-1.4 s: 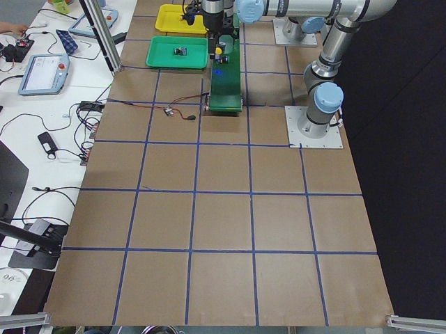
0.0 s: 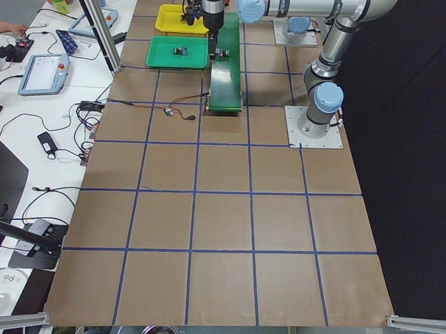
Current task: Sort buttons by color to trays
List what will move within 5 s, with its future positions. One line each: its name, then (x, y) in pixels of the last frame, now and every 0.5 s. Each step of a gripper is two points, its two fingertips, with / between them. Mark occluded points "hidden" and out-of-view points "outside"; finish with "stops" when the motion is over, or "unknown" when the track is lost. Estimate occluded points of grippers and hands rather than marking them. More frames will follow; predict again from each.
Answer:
green push button: (222, 53) (222, 51) (222, 49) (222, 48) (222, 46) (222, 45) (209, 46) (196, 47) (186, 47) stops
robot's right gripper: (201, 18)/(195, 17) (193, 13)/(186, 11) (204, 12)/(192, 8) (216, 22)/(207, 17) (222, 39)/(216, 31) (225, 49)/(219, 41) (218, 47)/(215, 42) (195, 33)/(192, 29) (186, 23)/(183, 16) (194, 12)/(189, 4) outside

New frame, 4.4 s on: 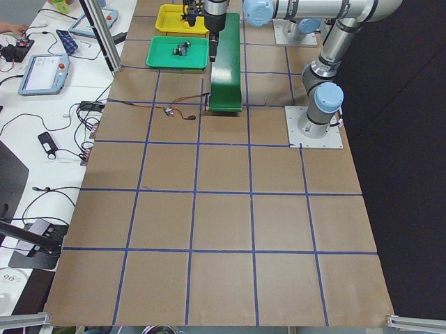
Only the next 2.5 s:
robot's right gripper: (191, 16)/(186, 7) outside outside outside outside outside

